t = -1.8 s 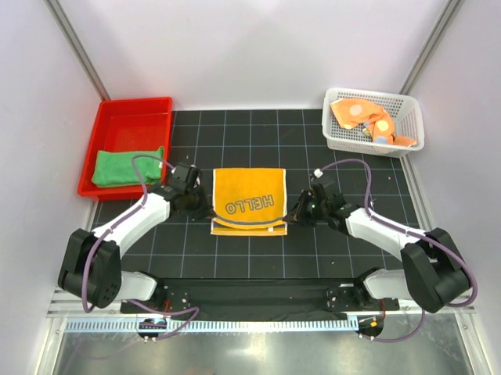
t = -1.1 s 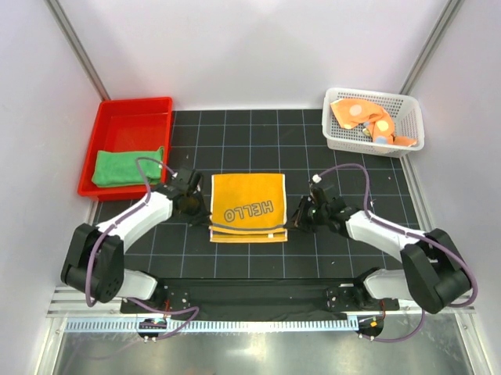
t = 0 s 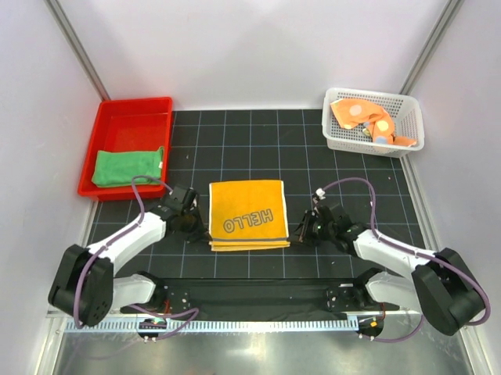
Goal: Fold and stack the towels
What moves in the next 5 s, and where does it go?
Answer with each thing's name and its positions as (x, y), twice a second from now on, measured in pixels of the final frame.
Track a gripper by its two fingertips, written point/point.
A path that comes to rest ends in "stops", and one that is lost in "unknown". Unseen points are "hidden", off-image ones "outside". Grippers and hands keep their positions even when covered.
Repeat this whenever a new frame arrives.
robot's left gripper: (210, 238)/(210, 238) (211, 247)/(211, 247) (207, 249)/(217, 244) (206, 171)/(222, 169) (208, 184)/(219, 185) (210, 183)/(218, 184) (211, 186)/(219, 187) (211, 184)/(219, 186) (214, 190)/(216, 191) (216, 177)/(216, 177) (214, 184)/(214, 184)
robot's right gripper: (289, 239)/(290, 239) (291, 243)/(292, 243) (293, 242)/(299, 244) (272, 187)/(283, 186) (275, 183)/(283, 180) (279, 186)/(284, 184) (280, 184)/(281, 184) (281, 184)/(281, 184) (281, 184)/(281, 184) (286, 176)/(286, 176) (290, 177)/(291, 177)

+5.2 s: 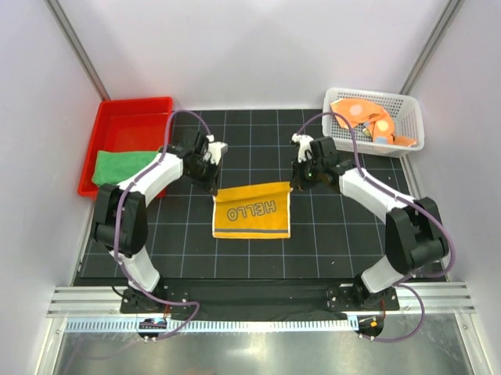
yellow HELLO towel: (251, 212) (251, 216) (251, 218) (251, 219) (251, 219) (250, 220) (250, 220) (250, 220) (251, 220) (251, 224) (251, 224)
robot's left gripper: (216, 194)/(216, 194) (214, 203)/(214, 203) (214, 213)/(214, 213) (210, 220)/(212, 220) (203, 213)/(215, 214) (201, 224)/(216, 221) (205, 232)/(218, 229) (212, 229)/(213, 229) (214, 225)/(214, 225) (213, 241)/(218, 240) (205, 224)/(222, 219)
robot's right gripper: (292, 185)/(292, 185) (292, 205)/(292, 205) (294, 215)/(294, 215) (291, 224)/(294, 224) (289, 221)/(295, 221) (284, 229)/(293, 231) (285, 230)/(291, 232) (288, 231)/(288, 231) (290, 227)/(290, 227) (293, 234)/(294, 234) (281, 220)/(284, 221)

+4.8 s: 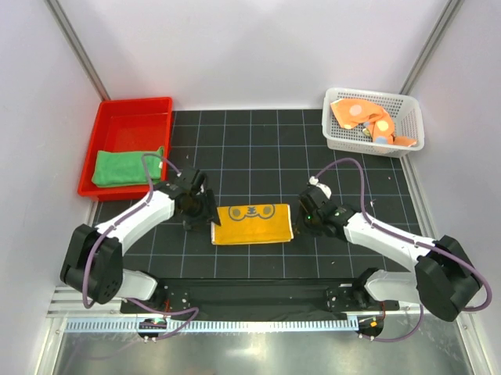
yellow HELLO towel: (251, 224) (251, 224) (251, 224) (242, 211) (210, 182) (171, 170) (151, 161) (135, 163) (130, 165) stops
robot's left gripper: (202, 230)/(219, 224) (207, 232)/(223, 227) (220, 229)/(222, 228) (214, 207)/(214, 207) (187, 166)/(187, 166) (136, 159)/(137, 159) (116, 156)/(116, 156) (108, 163)/(108, 163) (101, 155)/(120, 147) (183, 152)/(209, 147) (198, 169)/(222, 165)
robot's right gripper: (294, 230)/(298, 231) (273, 228)/(276, 228) (273, 231)/(275, 232) (263, 219)/(284, 222) (262, 201)/(284, 203) (260, 203)/(283, 203) (260, 196)/(282, 196) (261, 194)/(283, 195) (261, 181)/(285, 183) (333, 108)/(356, 121) (363, 112)/(377, 128)

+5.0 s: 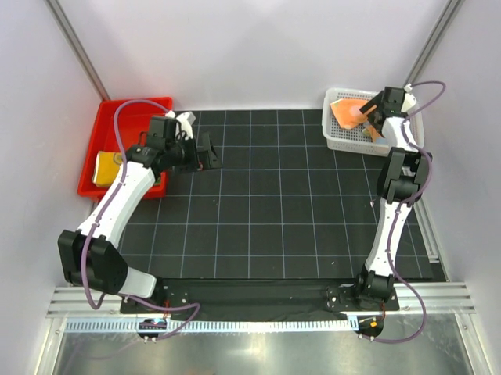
orange polka-dot towel: (369, 121) (366, 115) (336, 87) (294, 182) (285, 217) (286, 218) (286, 218) (277, 227) (268, 236) stops
robot's left gripper: (198, 169)/(222, 165) (203, 164)/(224, 162) (207, 160)/(225, 154) (201, 167)/(220, 161) (219, 173)/(238, 169) (258, 169)/(272, 166) (276, 175)/(276, 175) (243, 194)/(243, 194) (214, 217)/(231, 214) (240, 200)/(251, 200) (250, 205)/(257, 205)
robot's right gripper: (363, 112)/(377, 128) (362, 105)/(362, 105) (356, 58)/(356, 59) (285, 197)/(286, 197) (285, 199)/(299, 200) (300, 182)/(311, 186) (299, 174)/(301, 175) (278, 172)/(278, 172) (271, 206)/(271, 206) (278, 218)/(278, 218) (277, 217)/(277, 217)

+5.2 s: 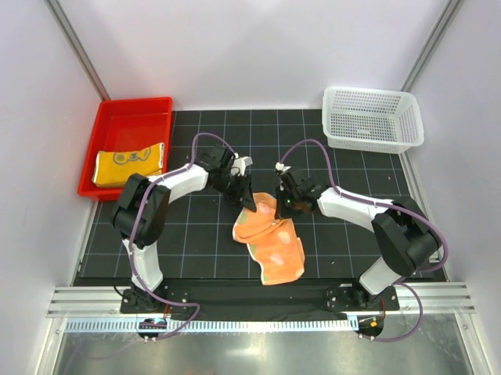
orange polka-dot towel: (270, 237) (270, 237) (268, 236) (264, 233) (267, 227) (277, 221) (278, 229) (278, 229) (278, 228) (278, 217) (279, 206)
robot's left gripper: (249, 210)/(256, 210) (262, 202)/(267, 201) (261, 206)/(261, 206) (216, 208)/(216, 208) (209, 208)/(210, 208) (238, 170)/(239, 170) (235, 222)/(235, 222) (235, 221)/(236, 221) (235, 221)/(236, 221) (235, 219)/(235, 219) (242, 174)/(242, 174)
robot's right gripper: (277, 217)/(277, 217) (278, 218)/(278, 218) (276, 215)/(279, 214) (265, 181)/(275, 180) (274, 202)/(274, 202) (294, 179)/(294, 179) (292, 213)/(303, 214) (272, 191)/(280, 189) (271, 191)/(278, 187) (274, 193)/(274, 193) (288, 157)/(288, 157)

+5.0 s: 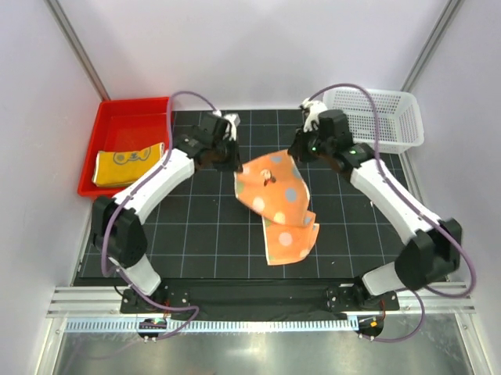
orange polka-dot towel: (279, 205) (277, 187) (276, 188) (253, 194) (248, 186) (249, 194) (250, 206) (250, 212) stops
robot's left gripper: (242, 169)/(242, 169) (233, 144)/(234, 144) (246, 137)/(247, 138) (231, 122)/(231, 122) (227, 122)/(227, 122) (225, 139)/(225, 139) (226, 166)/(226, 166) (227, 191)/(227, 191) (224, 193)/(224, 193) (224, 211)/(225, 211) (225, 218)/(226, 219)
robot's right gripper: (289, 152)/(290, 152) (332, 141)/(332, 141) (336, 134)/(336, 134) (286, 123)/(286, 123) (270, 126)/(270, 126) (279, 140)/(279, 140) (283, 167)/(284, 167) (287, 185)/(288, 185) (287, 195)/(288, 195) (287, 213)/(287, 213) (289, 218)/(289, 218)

